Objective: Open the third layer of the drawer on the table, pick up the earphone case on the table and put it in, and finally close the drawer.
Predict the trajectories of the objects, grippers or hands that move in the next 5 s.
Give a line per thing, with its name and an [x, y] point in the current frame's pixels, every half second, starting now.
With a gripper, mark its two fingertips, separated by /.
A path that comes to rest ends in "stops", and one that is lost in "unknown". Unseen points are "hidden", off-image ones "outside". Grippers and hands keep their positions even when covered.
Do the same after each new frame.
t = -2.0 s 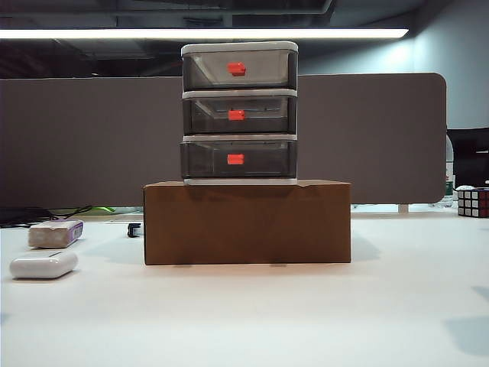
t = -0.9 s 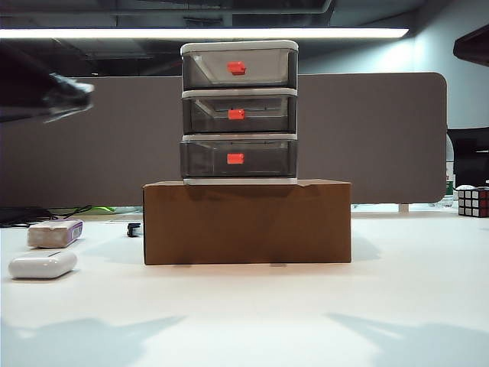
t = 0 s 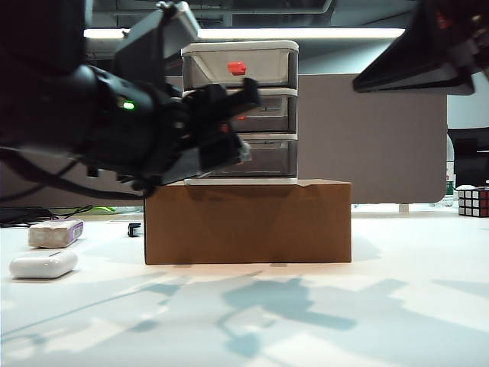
robot's left gripper: [217, 159]/[247, 149] [226, 149]/[258, 146] [219, 150]/[250, 148] [222, 155]/[247, 153] [232, 163]/[253, 161] [230, 164]/[251, 162] [235, 163]/[246, 162] [239, 163]/[242, 162] [241, 162]/[244, 162] [233, 165]/[259, 162] [233, 159]/[260, 155]
robot's right gripper: [358, 85]/[358, 85] [335, 82]/[335, 82] [333, 76]/[333, 76] [332, 73]/[332, 73] [332, 73]/[332, 73] [331, 67]/[331, 67] [328, 65]/[328, 65] [323, 65]/[323, 65] [289, 77]/[289, 77] stops

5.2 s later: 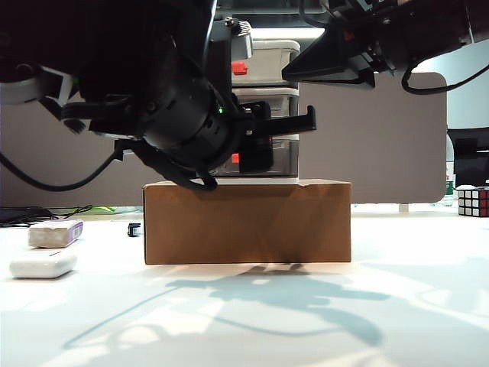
translucent drawer with red handle: [240, 158] [240, 158] [240, 158] [243, 158] [248, 158] [248, 158] [248, 158] [248, 158] [248, 158] [249, 158] [252, 158]
three-tier plastic drawer cabinet: [241, 113] [241, 113] [241, 113] [244, 113] [248, 112] stops
robot's left gripper: [227, 159]/[254, 155] [227, 158]/[252, 155] [238, 157]/[241, 156] [242, 156]/[246, 155] [248, 153]/[253, 152] [232, 155]/[257, 152] [239, 144]/[263, 140] [238, 152]/[262, 149] [234, 153]/[258, 150] [244, 162]/[257, 160] [250, 159]/[253, 158]
robot's right gripper: [286, 77]/[286, 77] [286, 80]/[286, 80] [283, 72]/[283, 72] [273, 80]/[273, 80] stops

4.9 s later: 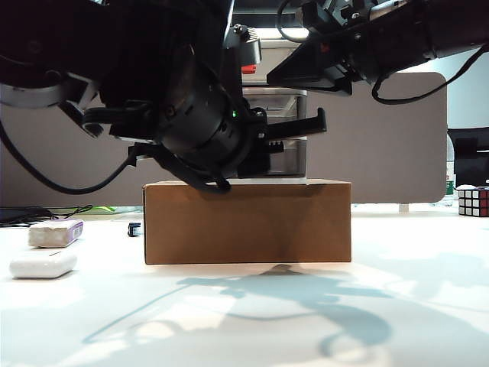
translucent drawer with red handle: [249, 158] [261, 157] [268, 157] stops
three-tier plastic drawer cabinet: [250, 112] [257, 112] [260, 112] stops
robot's left gripper: [249, 160]/[253, 160] [269, 155]/[273, 155] [287, 153]/[291, 153] [194, 144]/[244, 142] outside/[16, 13] outside outside/[33, 218] [18, 228]/[46, 244] [28, 266]/[50, 283] [58, 272]/[71, 290] [63, 276]/[74, 291]
robot's right gripper: [271, 82]/[271, 82] [269, 74]/[269, 74] [269, 81]/[269, 81] [268, 67]/[268, 67] [271, 68]/[271, 68] [266, 75]/[266, 75] [267, 79]/[267, 79] [268, 86]/[268, 86] [270, 97]/[270, 97] [270, 98]/[270, 98] [271, 104]/[271, 104]

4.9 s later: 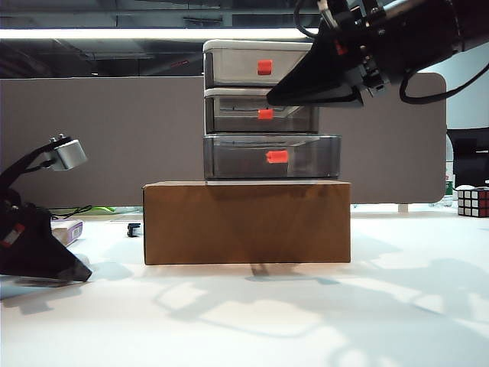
white earphone case: hidden hidden [34, 242] [82, 205] [144, 143] [189, 79] [220, 87] [249, 100] [256, 108] [255, 127] [251, 165]
robot's left gripper: [63, 275]/[74, 291] [59, 277]/[70, 291] [46, 247]/[60, 259] [100, 203]/[112, 216] [159, 130]/[175, 139] [198, 59]/[220, 64] [237, 71]/[265, 75] [252, 87]/[284, 92] [257, 98]/[289, 104] [254, 96]/[295, 104] [254, 88]/[294, 93]
robot's right gripper: [271, 102]/[271, 102] [272, 104]/[272, 104] [272, 104]/[272, 104] [272, 96]/[272, 96] [274, 82]/[274, 82] [276, 71]/[276, 71] [283, 37]/[283, 37] [290, 29]/[290, 29] [293, 20]/[293, 20] stops

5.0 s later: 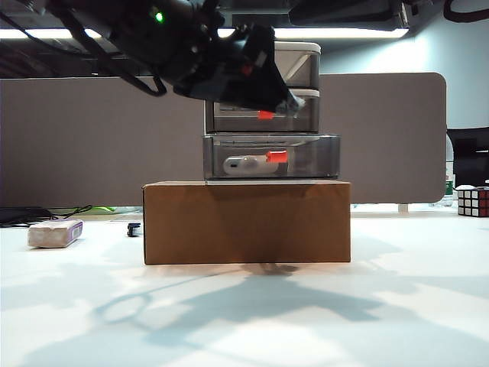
white earphone case: [251, 165] [251, 165] [250, 165] [244, 165] [239, 166] stops
translucent drawer with red handle: [271, 157] [271, 157] [270, 157] [262, 158] [252, 159] stops
three-tier plastic drawer cabinet: [261, 112] [261, 112] [261, 112] [260, 113] [251, 114] stops
robot's left gripper: [254, 91]/[294, 97] [273, 94]/[275, 94] [255, 142]/[256, 142] [248, 144]/[250, 144] [234, 136]/[236, 137] [188, 84]/[190, 84] [99, 94]/[101, 93] [77, 130]/[79, 129] [67, 124]/[69, 123] [26, 109]/[28, 108] outside
robot's right gripper: [294, 21]/[294, 21] [294, 22]/[294, 22] [297, 28]/[297, 28] [299, 30]/[299, 30] [304, 39]/[304, 39] [372, 8]/[372, 8] [456, 46]/[456, 46] outside outside outside outside

